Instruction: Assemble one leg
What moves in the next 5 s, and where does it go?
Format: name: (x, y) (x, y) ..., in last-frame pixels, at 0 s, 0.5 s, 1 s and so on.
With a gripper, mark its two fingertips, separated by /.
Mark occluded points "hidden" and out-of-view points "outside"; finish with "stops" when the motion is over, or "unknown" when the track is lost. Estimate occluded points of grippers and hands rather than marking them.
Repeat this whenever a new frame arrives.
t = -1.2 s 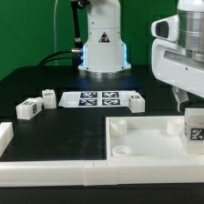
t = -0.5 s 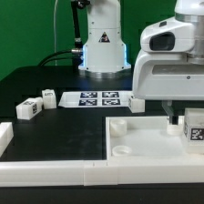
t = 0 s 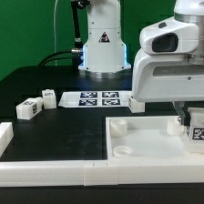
gripper: (184, 124)/outside (188, 121)/outside (192, 120)/outside (195, 120)/outside (182, 115)/outside (172, 121)/outside (172, 125)/outside (184, 124)/(202, 124) (187, 122)/outside (192, 119)/(202, 129) (182, 117)/outside

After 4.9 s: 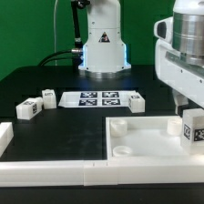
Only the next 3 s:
white square tabletop: (156, 141) (156, 141) (156, 141) (156, 141) (154, 139) (142, 133) (147, 137)
white table leg with tags: (194, 131) (194, 131) (194, 131) (194, 131) (193, 131) (176, 129) (183, 129)
gripper: (185, 117)/outside (180, 121)/outside (173, 128)/outside (179, 128)/outside (184, 126)/(202, 129) (167, 122)/(184, 129) (158, 118)/(183, 133)

